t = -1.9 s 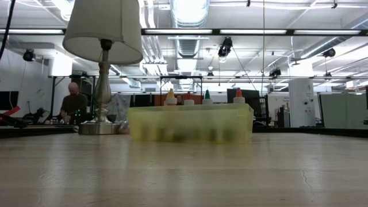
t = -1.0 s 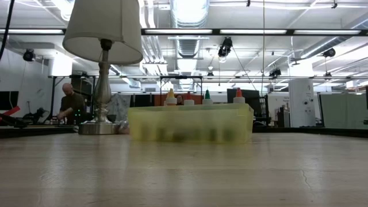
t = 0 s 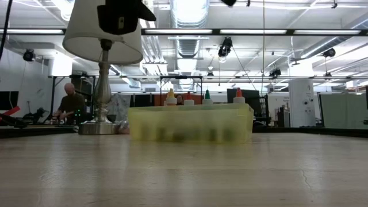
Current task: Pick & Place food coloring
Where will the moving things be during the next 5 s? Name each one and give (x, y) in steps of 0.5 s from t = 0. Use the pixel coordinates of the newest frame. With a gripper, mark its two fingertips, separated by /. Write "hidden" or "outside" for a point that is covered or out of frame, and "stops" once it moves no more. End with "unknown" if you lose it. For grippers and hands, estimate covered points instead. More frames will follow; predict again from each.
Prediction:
robot's left gripper: (154, 14)/outside (141, 8)/outside (137, 5)/outside (138, 6)/outside (138, 7)/outside (138, 7)/outside (138, 7)/outside (138, 7)/outside (138, 7)/outside outside outside
robot's right gripper: outside (217, 47)/(216, 50) (220, 79)/(220, 81) (215, 85)/(215, 86) (211, 107)/(211, 108) (212, 124)/(213, 125) (212, 125)/(212, 125) (209, 115)/(212, 117) (183, 50)/(185, 57) outside outside

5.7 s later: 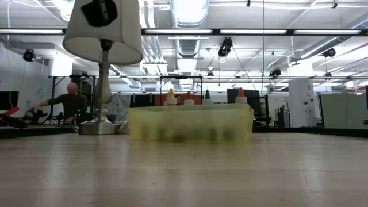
robot's left gripper: outside outside outside outside outside (104, 12)/(104, 12) (103, 16)/(103, 16) (103, 21)/(103, 21) (95, 30)/(95, 30) (93, 47)/(93, 47) (91, 61)/(91, 61)
robot's right gripper: outside outside outside outside (242, 2)/(242, 2) (270, 22)/(270, 22) (282, 31)/(282, 31) (283, 37)/(283, 37) (283, 37)/(283, 37) (283, 42)/(283, 42) (279, 51)/(279, 51)

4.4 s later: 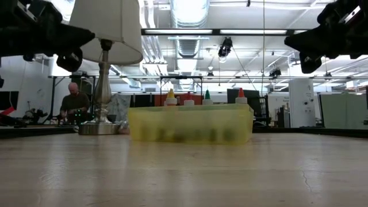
robot's left gripper: (94, 41)/(94, 41) (91, 61)/(91, 61) (90, 54)/(90, 54) stops
robot's right gripper: (283, 41)/(283, 41) (279, 51)/(279, 51) (287, 43)/(287, 43) (288, 46)/(288, 46) (291, 41)/(291, 41) (292, 40)/(292, 40) (293, 50)/(293, 50) stops

